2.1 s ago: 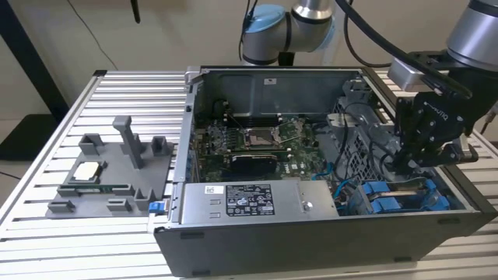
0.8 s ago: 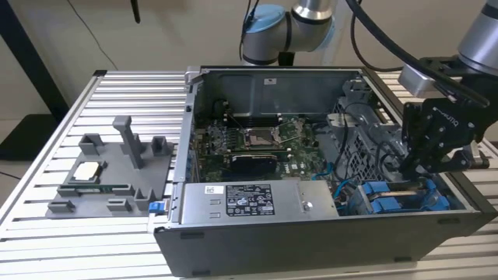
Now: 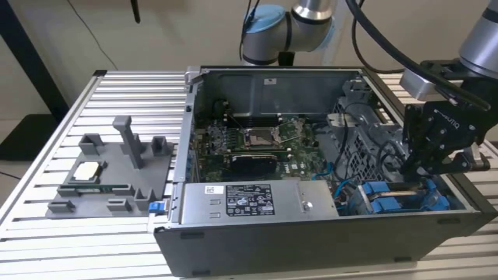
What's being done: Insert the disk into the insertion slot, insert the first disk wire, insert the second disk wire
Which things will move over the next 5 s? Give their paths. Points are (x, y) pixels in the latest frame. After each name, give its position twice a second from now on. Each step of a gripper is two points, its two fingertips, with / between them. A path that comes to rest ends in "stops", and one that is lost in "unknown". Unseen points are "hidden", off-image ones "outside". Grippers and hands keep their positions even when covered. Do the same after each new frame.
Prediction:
black disk cable: (387, 159) (388, 159) (388, 159) (388, 159) (388, 159) (388, 159) (389, 159) (391, 159) (393, 159) (396, 159) (398, 159)
gripper: (408, 174)/(411, 178) (408, 175)/(412, 179) (408, 175)/(412, 180) (409, 176)/(412, 180) (409, 176)/(412, 181) (408, 177)/(412, 182) (408, 177)/(412, 182) (408, 178)/(412, 183) (407, 176)/(413, 185) (414, 167)/(420, 175) (418, 161)/(425, 170)

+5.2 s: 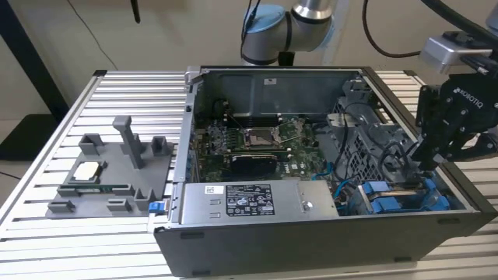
gripper: (419, 159)/(426, 168) (419, 159)/(427, 167) (422, 159)/(430, 167) (422, 156)/(429, 165) (423, 153)/(431, 161) (424, 150)/(431, 158) (421, 143)/(428, 151) (427, 142)/(434, 150) stops

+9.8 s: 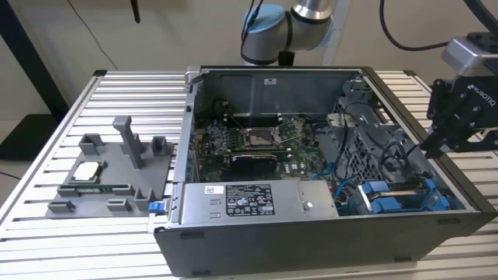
black disk cable: (402, 158) (401, 157) (399, 156) (399, 155) (398, 154) (394, 152) (391, 151) (388, 150) (384, 149) (383, 151) (382, 154)
gripper: (427, 149)/(432, 155) (425, 148)/(430, 154) (425, 149)/(427, 152) (425, 149)/(427, 152) (425, 148)/(427, 151) (423, 143)/(425, 146) (419, 138)/(421, 141) (413, 134)/(415, 137) (399, 134)/(401, 137) (387, 136)/(389, 139) (380, 140)/(381, 143)

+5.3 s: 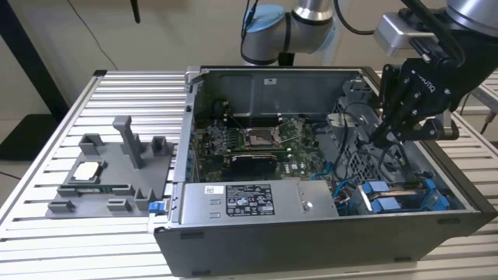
gripper: (379, 140)/(380, 143) (378, 141)/(380, 144) (378, 144)/(379, 147) (384, 147)/(385, 150) (392, 152)/(393, 155) (396, 159)/(398, 163) (394, 164)/(396, 167) (391, 168)/(393, 171) (392, 171)/(394, 174) (394, 174)/(396, 177) (396, 174)/(398, 177)

